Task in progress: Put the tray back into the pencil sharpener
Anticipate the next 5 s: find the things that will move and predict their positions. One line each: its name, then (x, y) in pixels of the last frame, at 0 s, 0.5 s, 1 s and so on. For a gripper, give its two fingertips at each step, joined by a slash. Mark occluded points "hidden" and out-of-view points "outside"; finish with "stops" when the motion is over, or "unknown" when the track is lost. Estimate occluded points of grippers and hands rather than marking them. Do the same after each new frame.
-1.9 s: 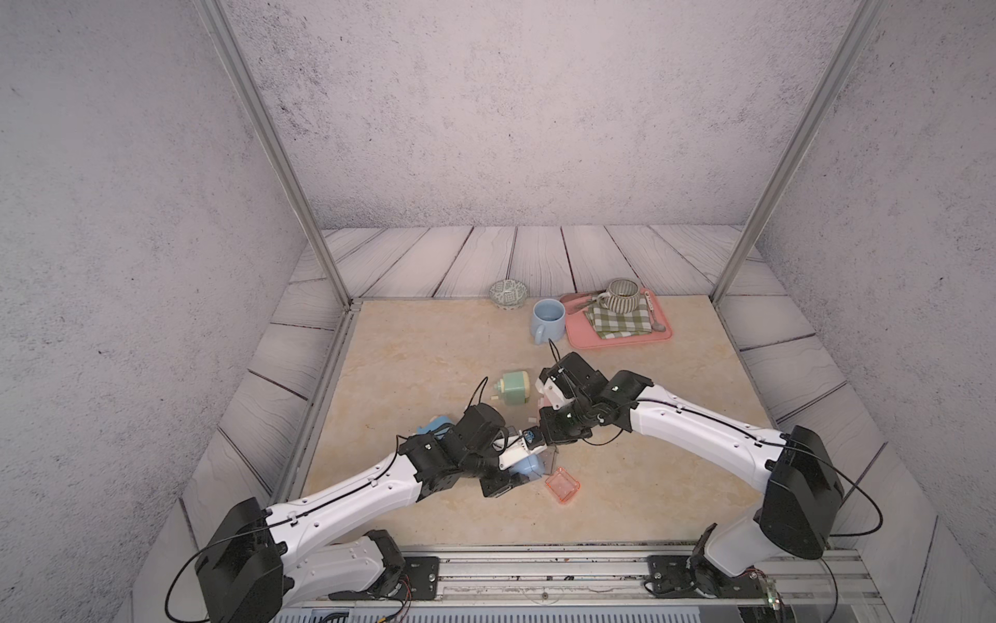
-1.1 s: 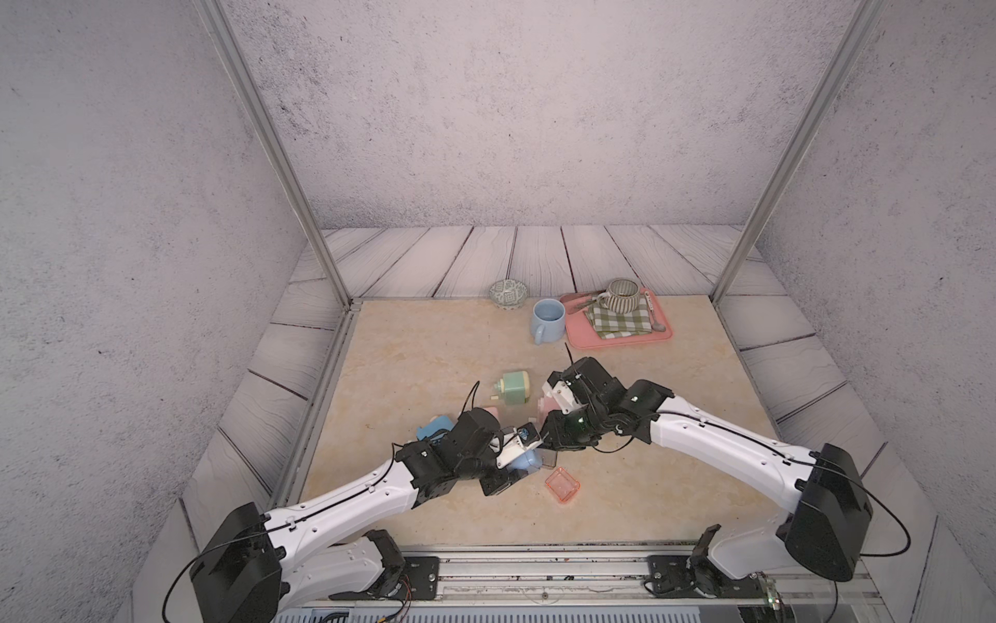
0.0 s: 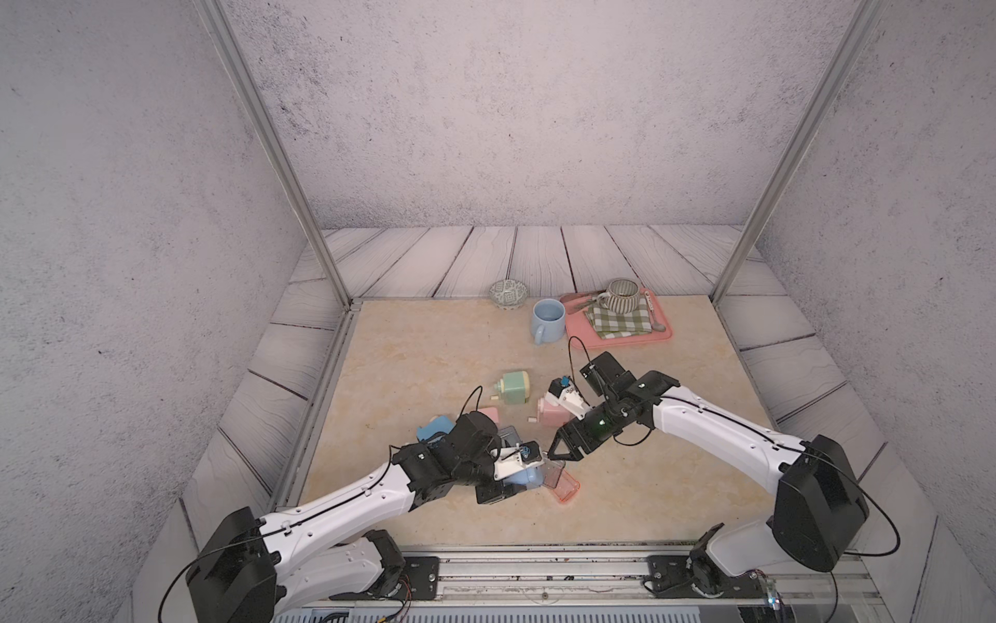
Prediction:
pale blue pencil sharpener: (526, 473) (528, 472) (528, 473) (529, 472) (529, 466) (528, 459) (528, 455) stops
clear grey tray: (552, 472) (557, 469) (557, 470) (557, 472) (551, 463) (545, 453) (540, 438) (538, 433) (538, 432) (540, 436) (545, 441)
robot's left gripper: (519, 461)/(524, 488) (522, 457)/(527, 486) (523, 457)/(527, 486) (525, 456)/(529, 485) (523, 453)/(529, 481) (520, 447)/(530, 473) (518, 444)/(529, 469) stops
robot's right gripper: (550, 456)/(567, 443) (551, 453)/(567, 450) (550, 461)/(565, 459) (549, 464)/(560, 462) (549, 461)/(556, 461) (547, 454)/(553, 455) (543, 445)/(549, 447) (543, 441)/(550, 444) (541, 439)/(547, 443) (541, 445)/(556, 453) (546, 444)/(566, 452)

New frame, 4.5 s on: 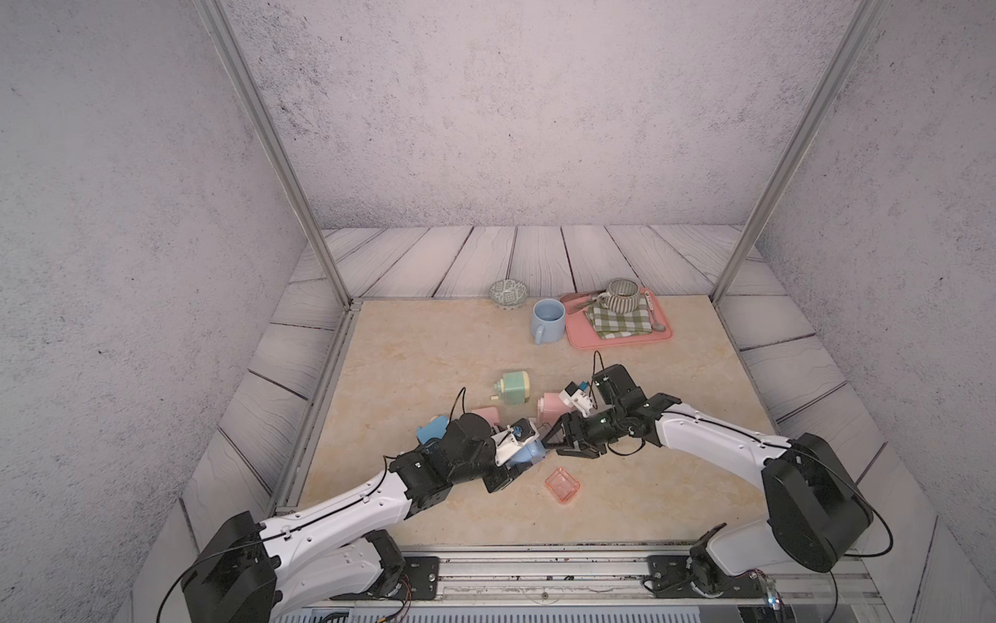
pale blue pencil sharpener: (528, 452) (531, 452) (532, 455) (532, 456) (533, 456) (539, 451) (562, 433) (590, 436) (597, 444) stops
robot's left gripper: (518, 440)/(531, 464) (522, 439)/(534, 464) (522, 445)/(533, 470) (522, 446)/(533, 471) (524, 445)/(534, 470) (525, 444)/(535, 469) (554, 420)/(563, 444) (588, 422)/(593, 446) (595, 435)/(599, 459) (595, 432)/(600, 464) (584, 397)/(597, 444)
robot's right gripper: (541, 445)/(556, 453) (546, 444)/(566, 452) (552, 443)/(572, 446) (571, 437)/(576, 438) (555, 448)/(560, 448) (550, 442)/(557, 442) (616, 420)/(625, 422) (655, 424)/(666, 427) (663, 431)/(674, 433) stops

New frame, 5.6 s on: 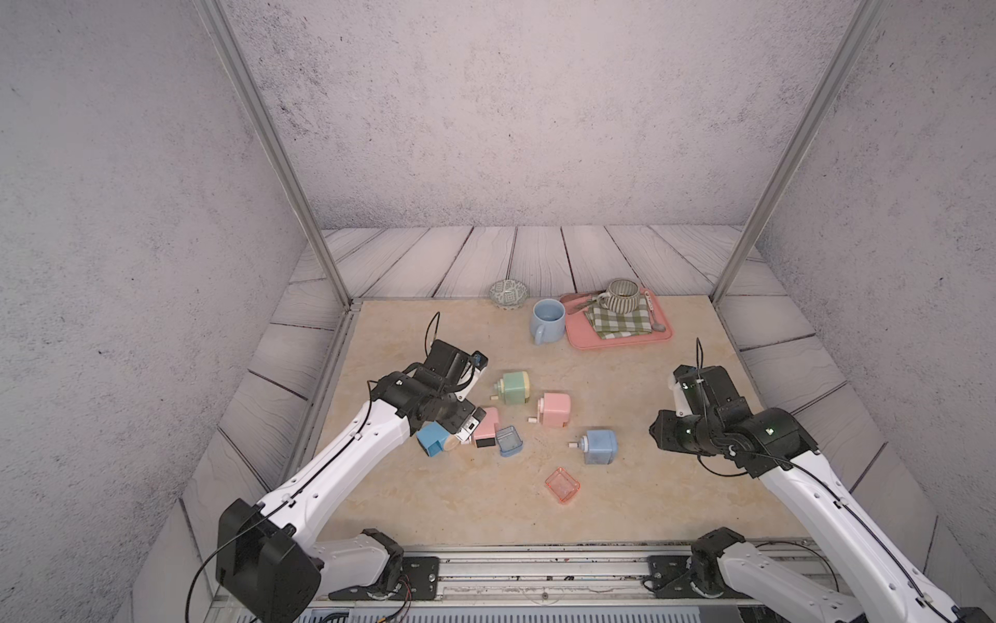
bright blue pencil sharpener: (434, 435) (431, 437) (431, 438) (433, 439) (433, 442) (433, 443) (434, 444) (437, 444) (439, 445) (448, 441) (459, 432)
robot's left gripper: (442, 392)/(475, 420) (428, 415)/(457, 442) (432, 416)/(457, 442) (438, 417)/(459, 441) (435, 416)/(457, 440) (420, 414)/(452, 432) (414, 433)/(448, 444) (429, 438)/(456, 444) (426, 442)/(457, 439) (429, 450)/(456, 446) (432, 448)/(454, 445)

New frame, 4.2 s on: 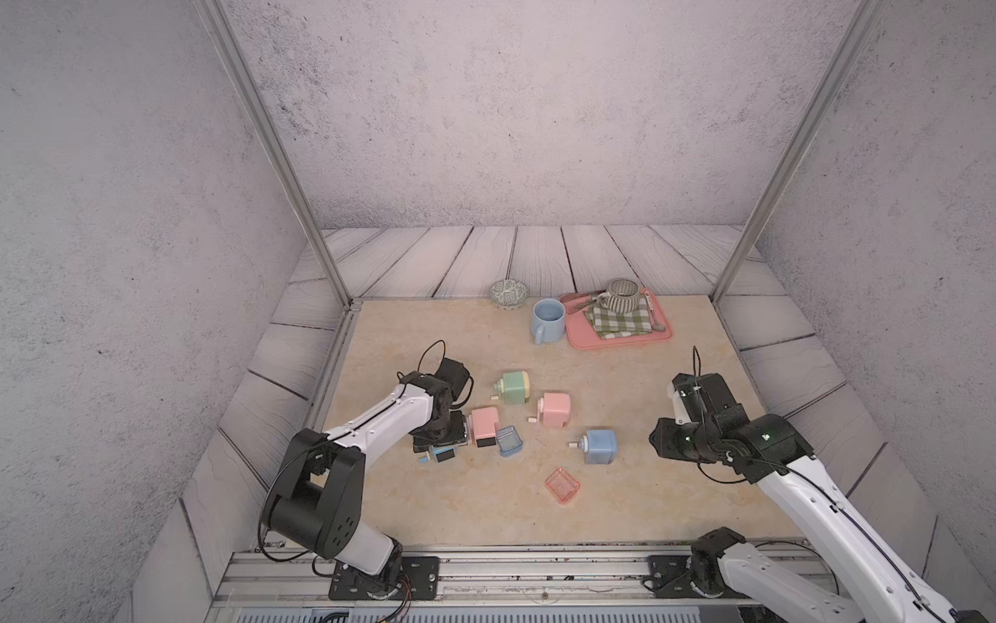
bright blue pencil sharpener: (442, 445) (453, 437) (465, 428) (476, 419) (502, 420) (509, 418) (510, 416) (521, 435) (534, 457) stops
robot's left gripper: (429, 447)/(458, 443) (431, 451)/(455, 447) (428, 448)/(450, 445) (462, 431)/(483, 439) (490, 422)/(509, 437) (498, 422)/(517, 437) (498, 419)/(518, 433) (469, 418)/(500, 448) (500, 437)/(516, 489) (528, 445)/(537, 487) (531, 443)/(540, 480)
robot's right gripper: (652, 438)/(667, 440) (652, 438)/(666, 440) (651, 438)/(666, 440) (608, 428)/(628, 432) (539, 417)/(562, 416) (507, 423)/(531, 418) (507, 423)/(526, 418) (534, 420)/(553, 411) (554, 471)/(558, 443) (547, 486)/(543, 454) (546, 482)/(543, 451)

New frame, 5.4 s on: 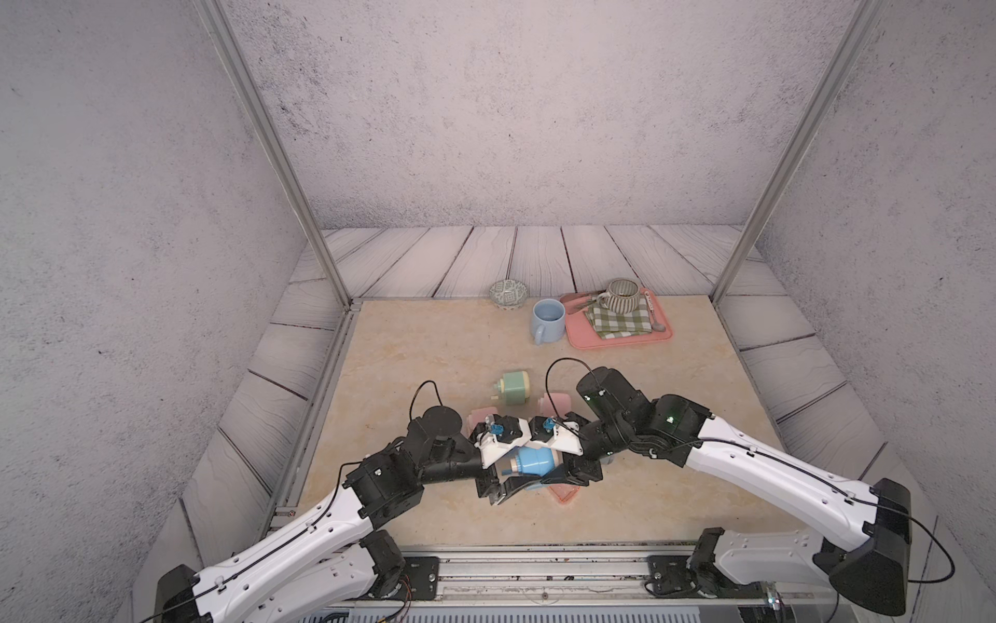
bright blue pencil sharpener: (534, 459) (528, 463) (523, 461) (518, 459) (470, 444) (450, 430) (449, 430) (447, 430) (449, 431) (459, 438) (481, 447)
robot's left gripper: (526, 432)/(540, 476) (519, 447)/(528, 486) (521, 447)/(529, 483) (513, 446)/(522, 478) (458, 437)/(478, 458) (437, 426)/(461, 442) (434, 426)/(459, 442) (433, 426)/(457, 442) (434, 427)/(458, 443) (447, 431)/(469, 451) (479, 449)/(494, 477)
robot's right gripper: (542, 480)/(539, 449) (536, 481)/(532, 449) (533, 483)/(529, 451) (535, 479)/(535, 440) (536, 431)/(559, 430) (509, 435)/(526, 447) (511, 441)/(524, 453) (513, 447)/(521, 454) (517, 452)/(521, 456) (525, 450)/(526, 450) (536, 433)/(537, 433)

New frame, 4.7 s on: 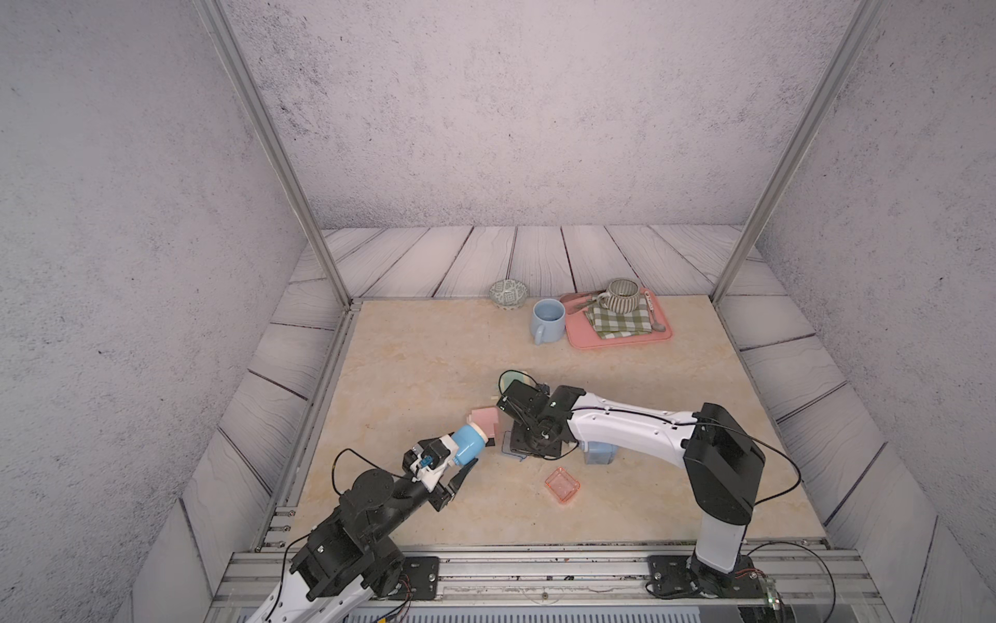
bright blue pencil sharpener: (467, 444) (491, 449) (512, 451) (514, 445) (515, 441) (520, 437) (522, 434) (524, 431) (531, 428) stops
clear blue tray: (515, 445) (532, 445) (546, 444) (545, 441) (543, 439) (549, 438) (551, 434) (552, 430) (556, 426) stops
robot's left gripper: (455, 436)/(475, 459) (495, 453)/(506, 483) (505, 438)/(517, 468) (504, 434)/(518, 462) (507, 430)/(520, 458) (514, 427)/(525, 457) (515, 421)/(528, 450) (517, 419)/(529, 448) (525, 414)/(536, 445) (529, 412)/(538, 444) (524, 406)/(535, 438)
robot's right gripper: (527, 445)/(528, 446) (540, 429)/(542, 428) (552, 436)/(553, 435) (546, 435)/(547, 435) (548, 433)/(549, 433) (554, 436)/(555, 435) (553, 426)/(554, 426) (556, 426)/(557, 426) (559, 422)/(560, 421) (561, 420)/(562, 420) (572, 428)/(573, 428)

